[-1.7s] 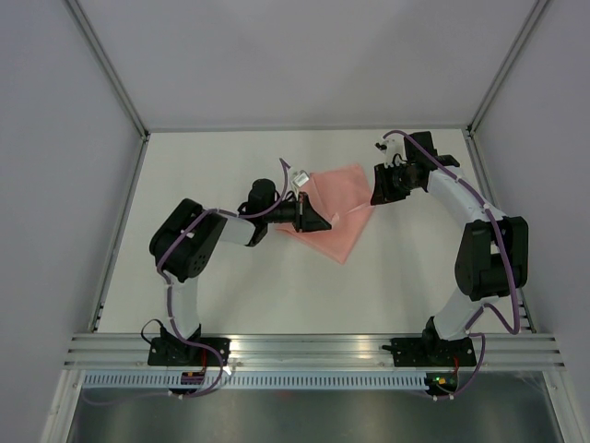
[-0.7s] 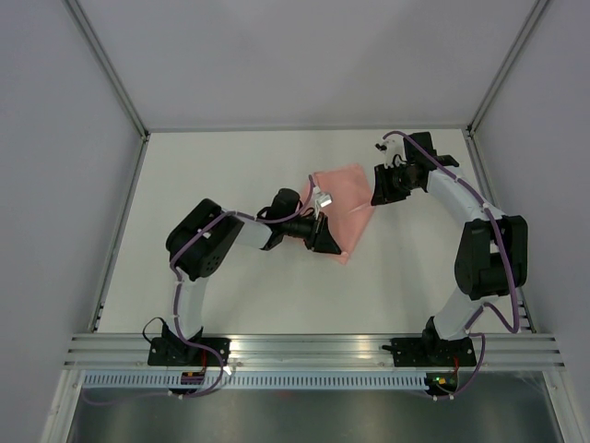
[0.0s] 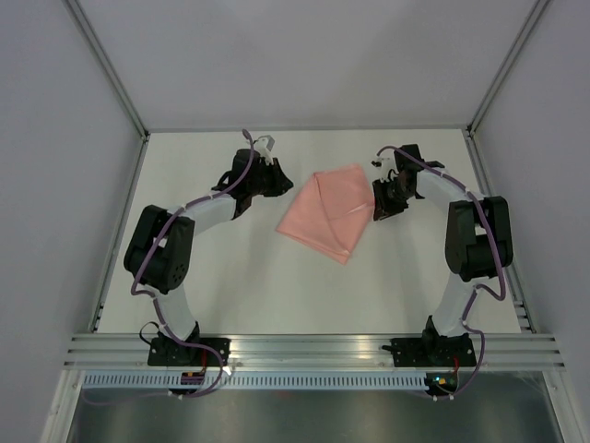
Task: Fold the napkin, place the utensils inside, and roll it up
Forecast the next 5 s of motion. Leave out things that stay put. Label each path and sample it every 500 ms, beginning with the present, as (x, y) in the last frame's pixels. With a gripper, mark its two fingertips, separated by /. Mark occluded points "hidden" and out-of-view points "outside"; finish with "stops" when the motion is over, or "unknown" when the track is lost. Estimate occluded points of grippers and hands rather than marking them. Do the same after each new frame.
robot's left gripper: (291, 185)/(293, 185) (282, 208)/(282, 208) (286, 221)/(286, 221) (283, 235)/(284, 234) (265, 204)/(275, 202) (242, 182)/(254, 180) (238, 187)/(252, 186) (242, 189)/(257, 189) (247, 192)/(261, 192) (250, 192)/(264, 193) (256, 196)/(267, 198)
robot's right gripper: (375, 218)/(379, 217) (374, 221)/(377, 220) (364, 207)/(367, 206) (365, 206)/(369, 204) (382, 187)/(392, 180) (337, 233)/(342, 220) (333, 244)/(336, 228) (334, 252)/(337, 236) (334, 255)/(336, 242) (333, 252)/(334, 246) (334, 250)/(334, 248)

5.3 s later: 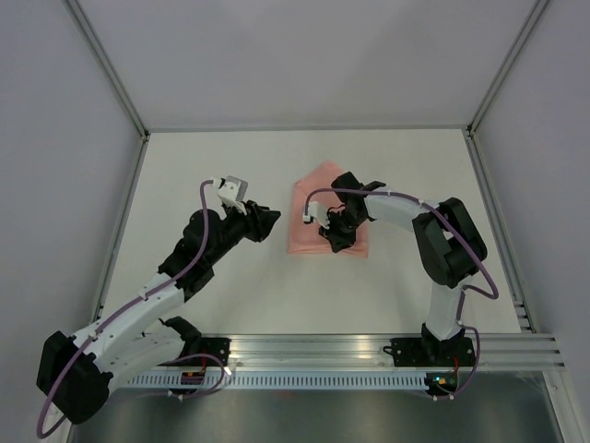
pink napkin: (329, 213) (336, 219) (339, 223) (340, 225) (341, 226) (342, 227) (343, 227) (344, 226) (346, 226) (351, 234) (360, 246)
robot's left gripper: (270, 207)/(279, 211) (295, 237)/(304, 245) (322, 250)/(328, 262) (336, 256)/(339, 271) (339, 251)/(341, 267) (341, 253)/(341, 265) (342, 263)/(342, 263) (343, 263)/(343, 263) (342, 263)/(342, 263) (356, 268)/(356, 268) (364, 277)/(364, 277)
robot's right gripper: (335, 250)/(335, 248) (342, 255)/(342, 254) (345, 261)/(345, 260) (345, 263)/(345, 262) (346, 263)/(346, 262) (346, 264)/(346, 263) (347, 264)/(347, 263) (348, 265)/(348, 261) (358, 256)/(360, 246) (372, 244)/(378, 232) (380, 241)/(388, 228)

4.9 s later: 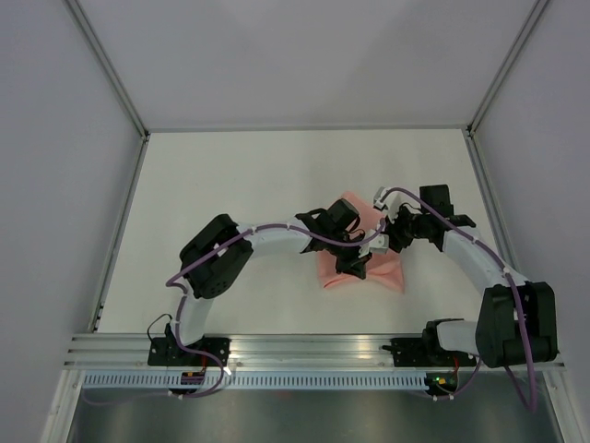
pink napkin: (360, 246) (360, 246) (355, 237) (345, 233) (341, 233) (336, 233) (334, 235) (332, 237) stops
robot's left gripper: (363, 276)/(363, 276) (362, 277)/(362, 277) (357, 267)/(357, 267) (348, 265)/(348, 265) (344, 264)/(344, 264) (339, 265)/(339, 265) (337, 268)/(337, 268) (336, 269)/(336, 269) (334, 268)/(334, 268) (330, 258)/(332, 259) (305, 222)/(308, 224)
robot's right gripper: (378, 241)/(386, 228) (383, 241)/(392, 229) (381, 231)/(392, 220) (388, 212)/(402, 202) (381, 228)/(390, 213) (355, 275)/(355, 256) (347, 281)/(345, 260) (342, 275)/(341, 259) (340, 272)/(339, 268) stops

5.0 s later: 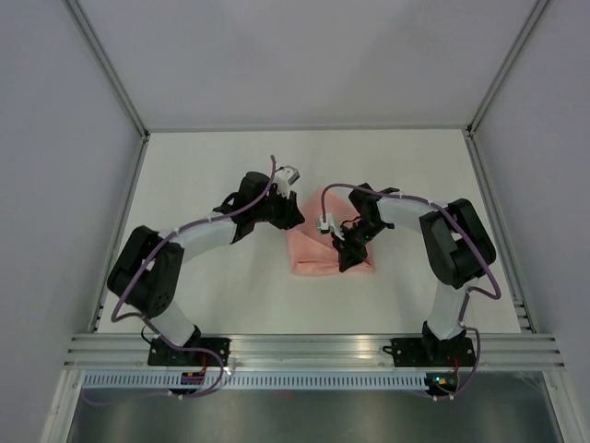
pink napkin: (329, 235) (335, 242) (337, 245) (340, 249) (341, 249) (340, 250) (342, 250) (346, 248) (347, 245) (342, 242) (335, 242)
robot's left gripper: (301, 218)/(304, 220) (304, 239)/(308, 243) (330, 274)/(333, 283) (338, 277)/(341, 287) (341, 278)/(343, 286) (347, 287)/(347, 287) (348, 284)/(348, 284) (349, 281)/(349, 281) (352, 277)/(352, 277) (345, 273)/(345, 273) (338, 272)/(338, 272)
robot's right gripper: (340, 270)/(340, 268) (342, 275)/(342, 274) (346, 282)/(346, 281) (348, 285)/(348, 284) (348, 285)/(348, 284) (351, 286)/(351, 285) (351, 284)/(352, 279) (350, 257)/(354, 250) (377, 215)/(384, 210) (375, 254)/(380, 237) (353, 284)/(353, 264)

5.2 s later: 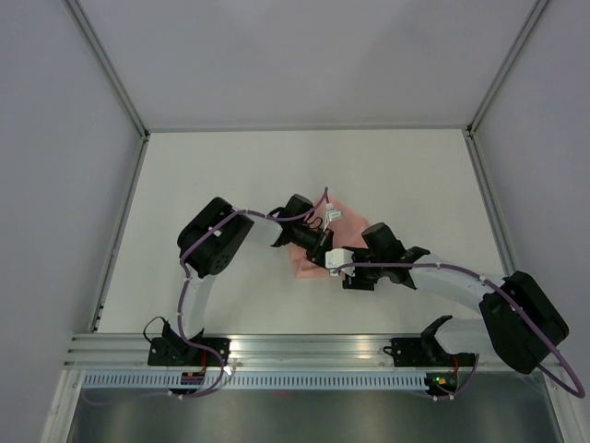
pink napkin: (333, 243) (331, 242) (328, 241) (328, 240) (330, 241) (333, 244) (338, 245) (341, 246) (345, 248) (349, 248) (350, 249)
robot's left gripper: (338, 272)/(338, 272) (337, 274)/(337, 274) (331, 270)/(333, 271) (303, 250)/(306, 251) (311, 260)/(316, 266) (330, 273)/(334, 284) (334, 269)/(338, 280) (339, 268)/(342, 281) (340, 270)/(342, 285) (352, 274)/(352, 284) (352, 277)/(353, 281)
robot's right gripper: (350, 282)/(349, 263) (340, 274)/(340, 261) (337, 272)/(337, 269) (337, 270)/(337, 268) (337, 271)/(337, 270) (340, 277)/(340, 276) (342, 276)/(342, 275) (345, 279)/(345, 279) (351, 281)/(351, 281) (355, 281)/(355, 281) (355, 281)/(355, 281)

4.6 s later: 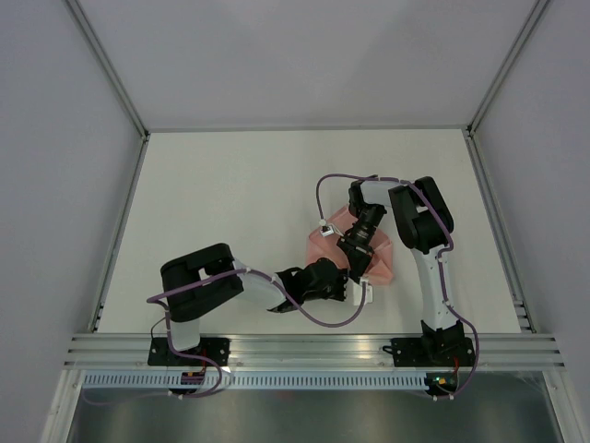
pink napkin: (349, 248) (351, 249) (351, 252) (349, 255) (347, 256) (345, 256) (341, 254) (336, 252) stops
robot's left gripper: (352, 275)/(352, 283) (352, 277)/(353, 282) (354, 280)/(354, 283) (351, 282)/(352, 284) (348, 283)/(348, 284) (347, 284)/(347, 285) (343, 281)/(343, 283) (334, 269)/(336, 273) (303, 222)/(307, 225) (306, 237)/(311, 243) (327, 274)/(332, 286)
robot's right gripper: (355, 281)/(355, 281) (356, 281)/(356, 281) (352, 263)/(352, 258) (371, 230)/(374, 222) (361, 273)/(363, 255) (348, 290)/(347, 271) (344, 284)/(344, 278) (337, 280)/(337, 276) (338, 278)/(337, 274) (338, 276)/(338, 274) (340, 280)/(340, 278)

